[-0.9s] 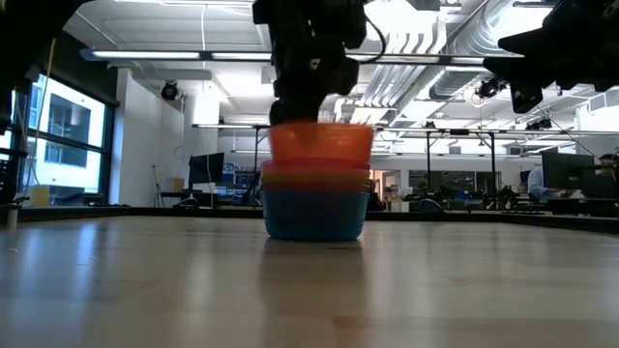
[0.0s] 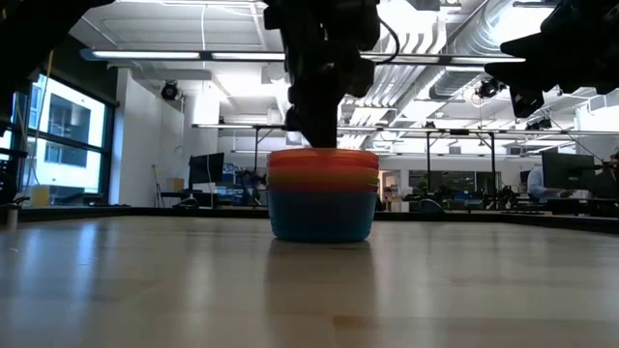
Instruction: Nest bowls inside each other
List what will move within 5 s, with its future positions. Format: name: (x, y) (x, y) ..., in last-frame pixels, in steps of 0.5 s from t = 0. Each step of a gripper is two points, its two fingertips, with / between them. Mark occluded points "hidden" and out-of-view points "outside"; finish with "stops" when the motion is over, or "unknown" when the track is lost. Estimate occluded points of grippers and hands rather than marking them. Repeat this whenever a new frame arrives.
robot's left gripper: (328, 159)/(332, 153) (347, 96)/(349, 84) outside outside outside outside (202, 23)/(197, 11) (194, 48)/(196, 40) (190, 75)/(189, 68) (181, 73)/(173, 64) (164, 73)/(150, 65)
robot's right gripper: (499, 51)/(485, 68) (501, 49)/(486, 67) (501, 45)/(487, 65) (495, 68)/(482, 83) (493, 43)/(480, 55) (491, 43)/(479, 55) (487, 51)/(477, 63) (485, 58)/(476, 69) stops

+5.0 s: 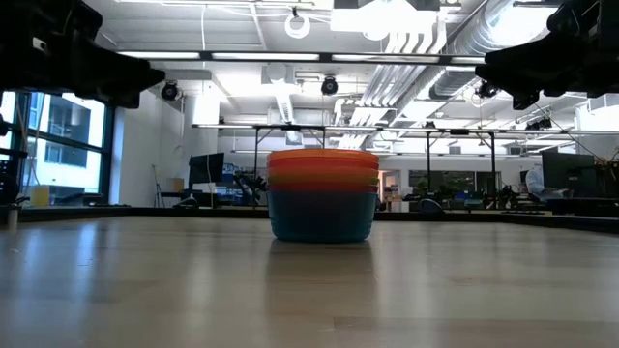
robot's right gripper: (483, 61)/(475, 71) (483, 59)/(475, 70) (483, 67)/(474, 76) (489, 93)/(478, 102) (502, 91)/(486, 101) stops

